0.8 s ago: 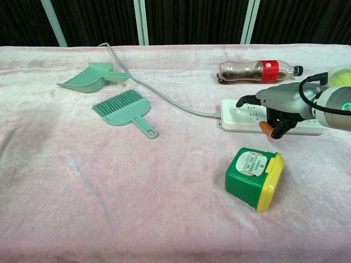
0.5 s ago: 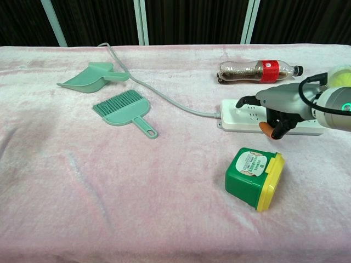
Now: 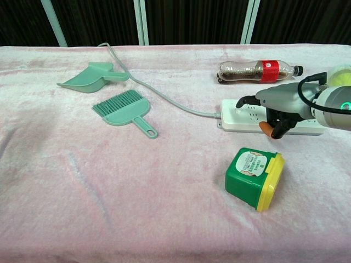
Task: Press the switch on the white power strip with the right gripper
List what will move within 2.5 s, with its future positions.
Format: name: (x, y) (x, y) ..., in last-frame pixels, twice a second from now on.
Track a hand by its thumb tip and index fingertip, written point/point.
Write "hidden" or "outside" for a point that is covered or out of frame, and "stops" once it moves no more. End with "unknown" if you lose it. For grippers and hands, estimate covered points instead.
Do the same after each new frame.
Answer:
robot hand: (261, 123)/(237, 106) (263, 127)/(239, 109) (261, 128)/(237, 110) (263, 128)/(239, 110) (261, 114)/(240, 98) (306, 78)/(306, 59)

